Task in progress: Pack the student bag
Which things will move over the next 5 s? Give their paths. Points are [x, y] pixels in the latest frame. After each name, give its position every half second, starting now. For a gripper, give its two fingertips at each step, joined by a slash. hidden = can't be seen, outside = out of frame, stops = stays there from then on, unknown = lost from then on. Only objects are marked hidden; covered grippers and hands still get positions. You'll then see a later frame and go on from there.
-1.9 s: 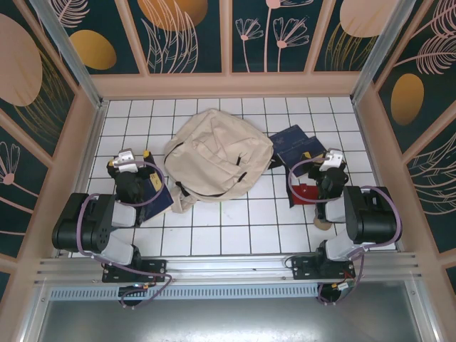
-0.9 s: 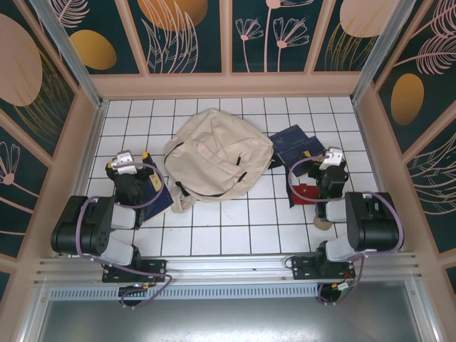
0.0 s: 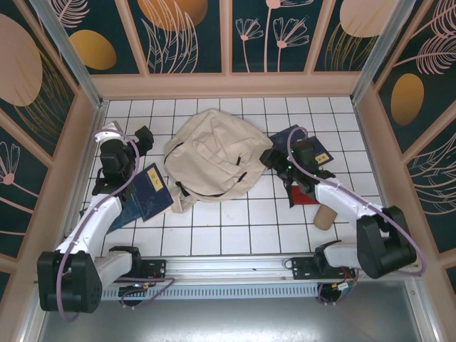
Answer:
beige backpack: [217, 157] [217, 157] [217, 150] [217, 150] [216, 150] [216, 150] [216, 148] [217, 144] stops
robot's left gripper: [119, 140]/[142, 128] [134, 138]/[155, 129] [163, 135]/[182, 129] [208, 142]/[220, 139] [231, 147]/[235, 146] [238, 152]/[239, 151] [240, 149]/[240, 149] [241, 147]/[241, 147] [238, 145]/[246, 142] [216, 164]/[227, 162] [224, 195]/[232, 194]
robot's right gripper: [263, 157]/[277, 169] [259, 163]/[265, 169] [261, 140]/[265, 143] [246, 144]/[254, 147] [246, 158]/[251, 161] [248, 158]/[249, 158] [242, 162]/[242, 162] [226, 178]/[226, 178] [237, 164]/[247, 169] [246, 163]/[253, 170] [242, 165]/[250, 175]

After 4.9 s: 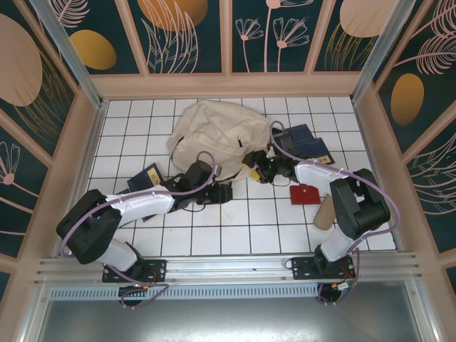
beige backpack: [218, 143] [218, 143] [218, 143] [218, 143] [218, 143] [218, 143] [217, 142] [217, 141] [217, 141] [221, 142] [227, 142]
robot's left gripper: [223, 195]/[231, 194] [226, 185]/[234, 185] [229, 181]/[237, 182] [230, 184]/[233, 185] [229, 183]/[234, 185] [228, 184]/[236, 186] [223, 184]/[232, 185] [226, 177]/[235, 178] [227, 175]/[228, 175] [218, 179]/[218, 179] [210, 174]/[210, 174]
robot's right gripper: [242, 164]/[250, 174] [241, 167]/[249, 177] [240, 167]/[246, 177] [241, 169]/[245, 175] [243, 170]/[245, 173] [242, 170]/[243, 171] [241, 167]/[241, 167] [239, 165]/[239, 165] [239, 163]/[239, 164] [250, 165]/[250, 165] [267, 149]/[270, 153]

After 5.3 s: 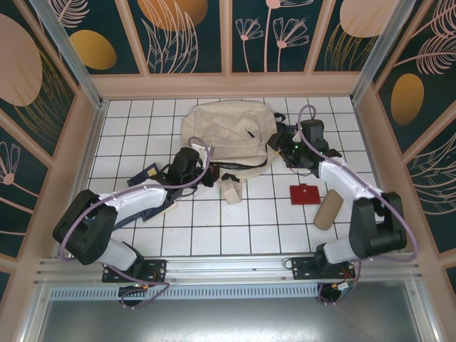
beige backpack: [229, 141] [231, 142] [231, 142] [231, 142] [230, 143] [229, 144] [232, 142] [236, 140] stops
robot's left gripper: [219, 170]/[219, 170] [227, 166]/[227, 166] [228, 167]/[228, 167] [224, 165]/[224, 165] [223, 176]/[223, 176] [221, 185]/[221, 186] [210, 173]/[210, 173] [206, 160]/[206, 160] [210, 164]/[210, 165] [215, 163]/[215, 163] [214, 158]/[214, 158]
robot's right gripper: [269, 143]/[276, 151] [243, 161]/[249, 172] [242, 153]/[246, 166] [248, 150]/[260, 156] [235, 159]/[249, 162] [239, 171]/[247, 172] [248, 170]/[248, 170] [257, 160]/[257, 160] [248, 151]/[261, 153] [235, 161]/[244, 161] [229, 166]/[238, 164]

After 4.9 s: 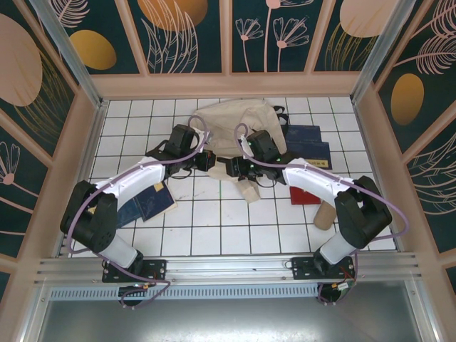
robot's left gripper: [215, 160]/[215, 160] [213, 156]/[213, 156] [212, 154]/[212, 154] [210, 151]/[210, 151] [206, 147]/[206, 147] [202, 143]/[203, 143] [206, 141]/[206, 141] [206, 141]/[206, 141] [206, 141]/[206, 141] [203, 140]/[203, 140] [203, 143]/[203, 143]
robot's right gripper: [228, 169]/[236, 168] [225, 159]/[234, 152] [233, 161]/[239, 154] [237, 158]/[238, 156] [239, 159]/[239, 159] [242, 155]/[243, 154] [228, 159]/[237, 153] [219, 162]/[231, 158] [223, 155]/[235, 150] [220, 161]/[221, 161] [226, 172]/[226, 171]

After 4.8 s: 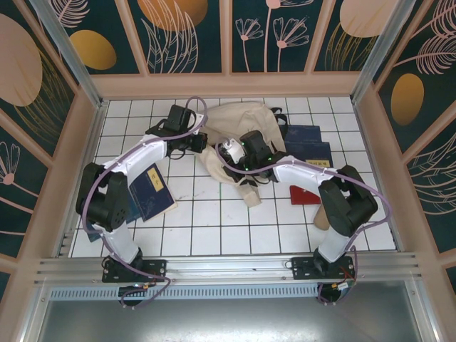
beige backpack: [239, 143] [240, 143] [235, 142] [230, 141] stops
navy book with short yellow label: [152, 192] [152, 192] [152, 192] [152, 192] [152, 192] [158, 192] [169, 193] [180, 194] [181, 191] [181, 189] [174, 169]
robot's left gripper: [204, 142]/[204, 142] [203, 142]/[204, 142] [187, 130]/[188, 130] [144, 136]/[167, 129] [118, 174]/[137, 157] [118, 173]/[136, 155] [130, 178]/[147, 161] [151, 202]/[165, 187] [161, 199]/[168, 191] [169, 192]/[173, 187] [165, 174]/[166, 172]
robot's right gripper: [225, 169]/[225, 168] [228, 172]/[228, 172] [222, 173]/[232, 166] [225, 157]/[238, 153] [169, 182]/[180, 179] [166, 188]/[166, 187] [194, 186]/[197, 186] [192, 185]/[198, 184] [193, 186]/[197, 185] [194, 182]/[196, 182] [190, 181]/[201, 181]

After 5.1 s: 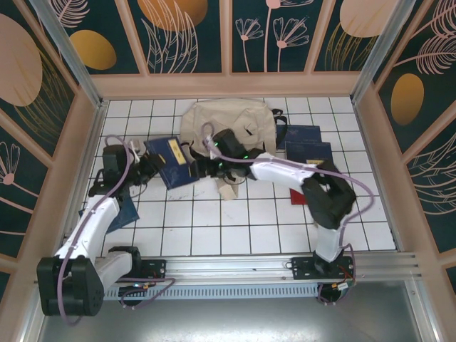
navy book with short yellow label: [172, 162] [183, 123] [192, 112] [194, 111] [239, 115] [298, 125] [307, 127] [304, 131] [301, 133] [290, 140] [258, 158]
robot's left gripper: [162, 162]/[163, 161] [171, 123]/[172, 122] [180, 113]/[181, 112] [182, 112]/[182, 111] [177, 124]/[187, 116] [225, 143]/[241, 156] [231, 157]/[241, 174] [227, 153]/[235, 167] [226, 152]/[230, 161] [227, 144]/[228, 144] [222, 116]/[223, 116]
robot's right gripper: [191, 172]/[204, 171] [207, 131]/[219, 134] [211, 123]/[213, 130] [212, 126]/[212, 129] [246, 127]/[247, 128] [302, 137]/[303, 138] [309, 138]/[310, 139] [309, 140]/[310, 141] [305, 146]/[306, 148] [294, 151]/[295, 152] [262, 175]/[263, 176]

